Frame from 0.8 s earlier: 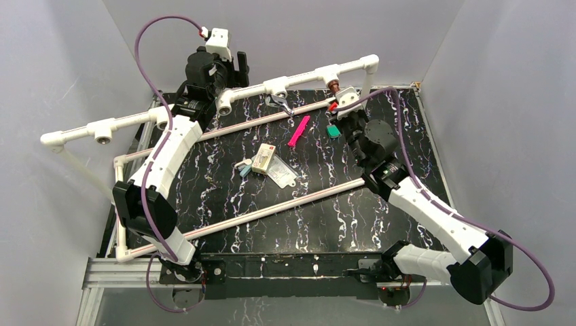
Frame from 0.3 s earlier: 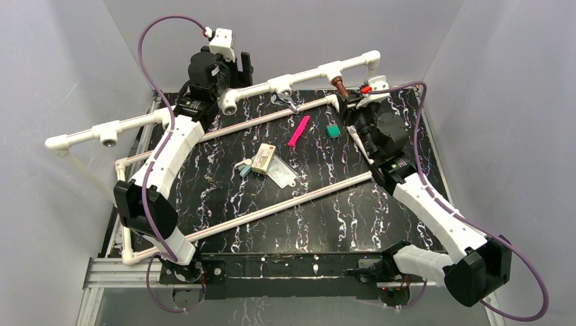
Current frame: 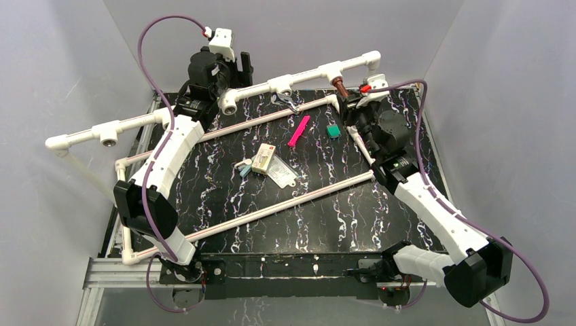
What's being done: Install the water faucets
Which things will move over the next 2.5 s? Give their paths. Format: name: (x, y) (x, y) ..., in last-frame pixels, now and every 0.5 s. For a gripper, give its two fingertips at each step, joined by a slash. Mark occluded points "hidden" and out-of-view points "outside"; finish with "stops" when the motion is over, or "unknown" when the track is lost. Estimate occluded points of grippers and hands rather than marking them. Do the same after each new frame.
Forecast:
robot's left gripper: (228, 64)/(252, 68) (229, 65)/(253, 66) (229, 50)/(252, 47) (205, 22)/(231, 21) (195, 74)/(220, 75) (193, 108)/(218, 111)
robot's right gripper: (339, 94)/(350, 91) (336, 87)/(366, 77) (365, 96)/(400, 88) (363, 137)/(394, 133) (348, 163)/(374, 157) (362, 167)/(386, 166)

